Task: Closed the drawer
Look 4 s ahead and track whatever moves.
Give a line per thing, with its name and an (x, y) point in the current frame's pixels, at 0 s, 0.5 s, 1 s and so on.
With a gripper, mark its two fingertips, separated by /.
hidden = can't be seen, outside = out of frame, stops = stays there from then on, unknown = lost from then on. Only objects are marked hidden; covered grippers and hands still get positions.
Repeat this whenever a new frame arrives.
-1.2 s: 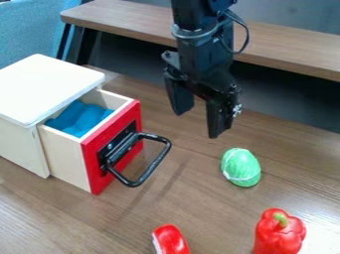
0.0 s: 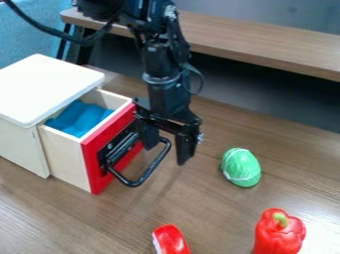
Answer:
wooden drawer with red front and black handle: (89, 137) (82, 134) (76, 132) (64, 127) (55, 124) (51, 122) stops
black robot gripper: (151, 147)/(182, 162) (131, 146)/(162, 161) (108, 143)/(138, 156) (90, 140)/(120, 153) (75, 139)/(104, 152) (78, 139)/(106, 153) (132, 126)/(159, 148) (170, 116)/(200, 138) (177, 101)/(210, 116)

